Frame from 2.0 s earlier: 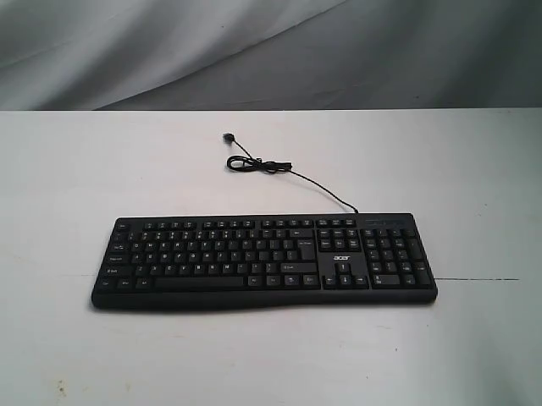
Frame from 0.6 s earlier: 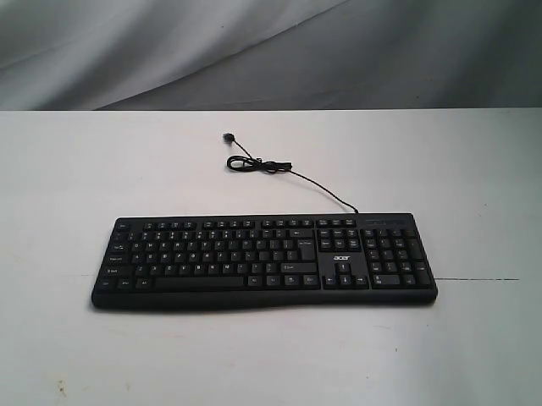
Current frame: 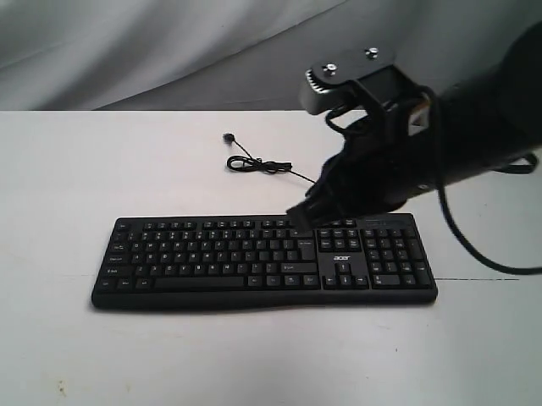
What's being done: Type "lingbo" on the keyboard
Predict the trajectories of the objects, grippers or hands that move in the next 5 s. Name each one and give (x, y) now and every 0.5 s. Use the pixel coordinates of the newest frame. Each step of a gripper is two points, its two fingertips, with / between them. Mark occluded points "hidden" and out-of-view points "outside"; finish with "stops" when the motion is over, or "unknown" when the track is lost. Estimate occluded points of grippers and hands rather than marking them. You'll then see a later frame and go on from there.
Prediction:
robot's right gripper: (313, 202)/(313, 202) (246, 220)/(246, 220) (242, 235)/(242, 235) (244, 237)/(244, 237) (243, 243)/(243, 243) (242, 251)/(242, 251) (242, 251)/(242, 251) (242, 253)/(242, 253) (223, 229)/(223, 229) (226, 235)/(226, 235) (227, 239)/(227, 239)

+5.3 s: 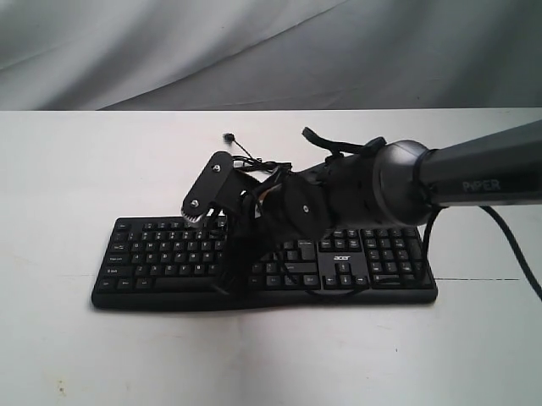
robot's right gripper: (224, 239)/(224, 239) (195, 261)/(195, 261) (199, 270)/(199, 270) (204, 267)/(204, 267) (206, 268)/(206, 268) (206, 257)/(206, 257) (190, 243)/(190, 243) (185, 249)/(185, 249) (184, 250)/(184, 250) (186, 257)/(186, 257) (186, 247)/(186, 247)

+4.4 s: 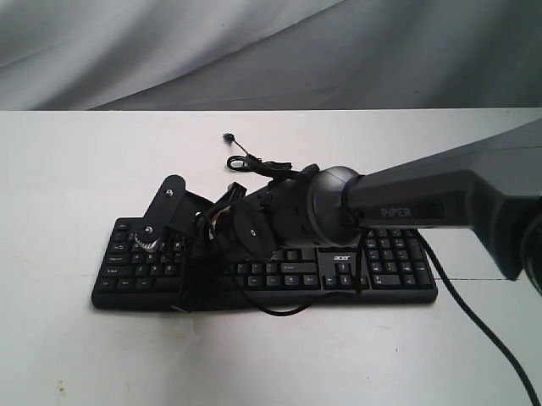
robot's right gripper: (186, 257)/(186, 257) (185, 246)/(185, 246) (193, 254)/(193, 254) (186, 263)/(186, 263) (187, 265)/(187, 265) (188, 269)/(188, 269) (206, 235)/(206, 235) (230, 228)/(230, 228) (237, 239)/(237, 239) (243, 234)/(243, 234) (243, 239)/(243, 239)

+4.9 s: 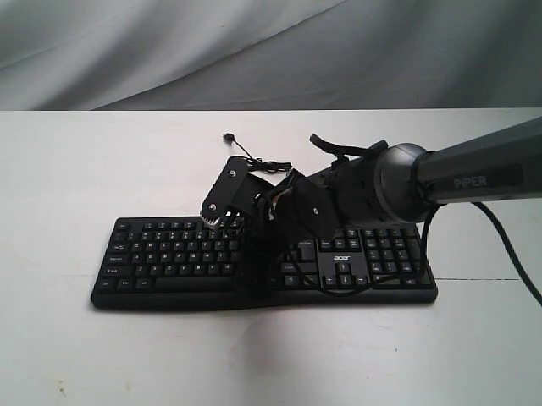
robot's right gripper: (243, 239)/(243, 239) (240, 218)/(240, 218) (300, 206)/(300, 206) (362, 206)/(362, 206) (437, 144)/(437, 144) outside outside outside outside outside outside

